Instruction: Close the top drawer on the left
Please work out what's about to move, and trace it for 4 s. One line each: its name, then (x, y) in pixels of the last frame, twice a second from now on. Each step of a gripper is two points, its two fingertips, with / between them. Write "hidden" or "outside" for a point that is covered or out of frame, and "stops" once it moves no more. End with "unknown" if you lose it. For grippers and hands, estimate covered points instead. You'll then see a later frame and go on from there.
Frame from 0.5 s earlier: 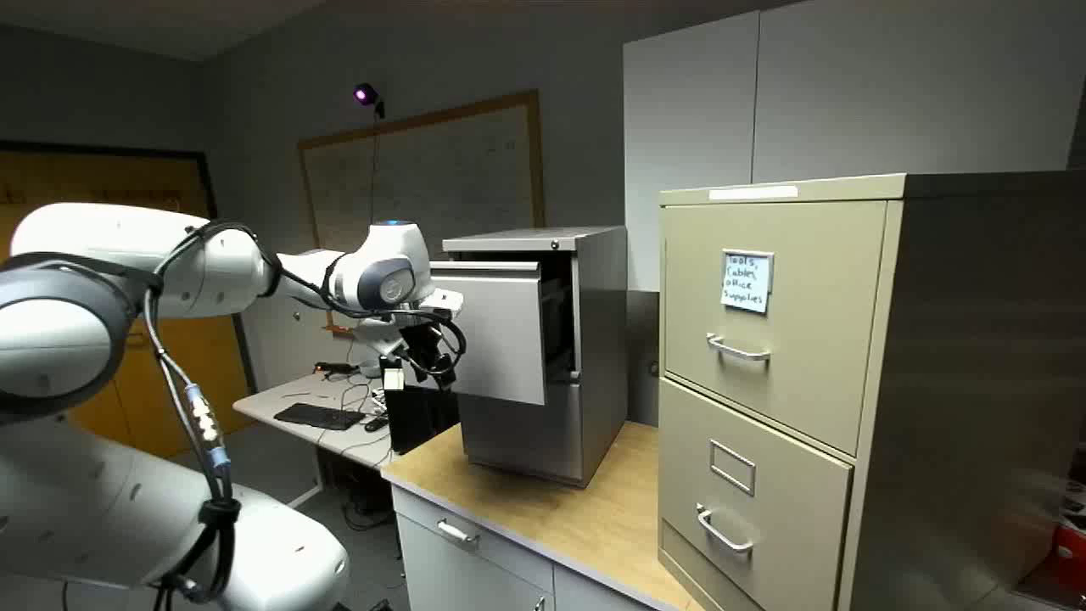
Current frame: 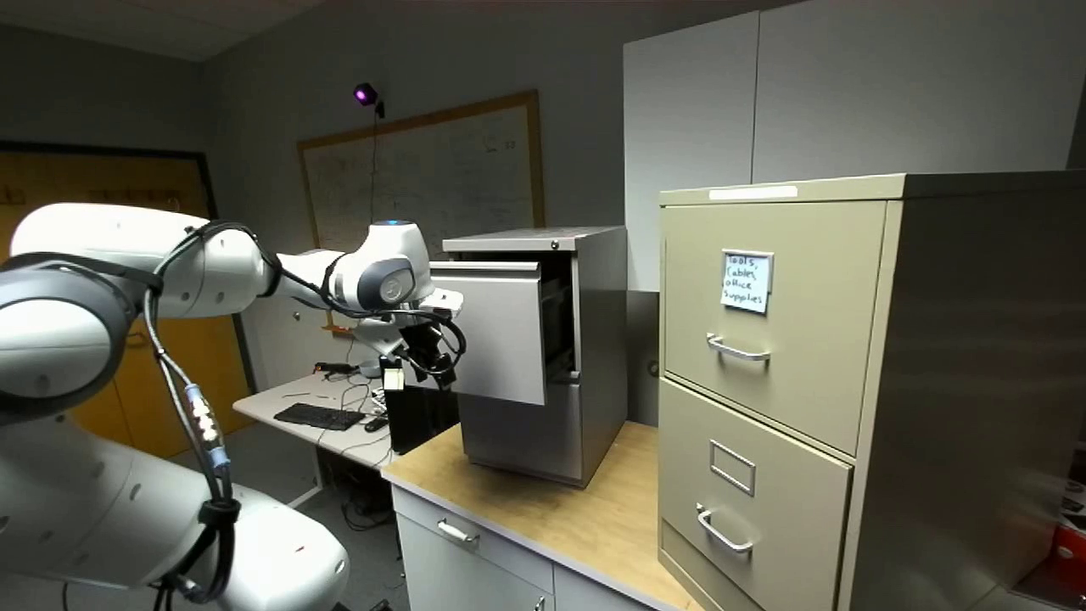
gray metal drawer: (484, 329) (484, 329) (484, 329) (484, 329) (484, 329) (492, 324) (500, 319) (507, 316) (514, 314)
gripper: (447, 395)/(424, 379) (447, 395)/(424, 379) (448, 389)/(427, 373) (443, 352)/(431, 340) (431, 307)/(430, 305) (436, 282)/(436, 281) (453, 275)/(453, 275) (460, 274)/(460, 273) (465, 272)/(465, 272)

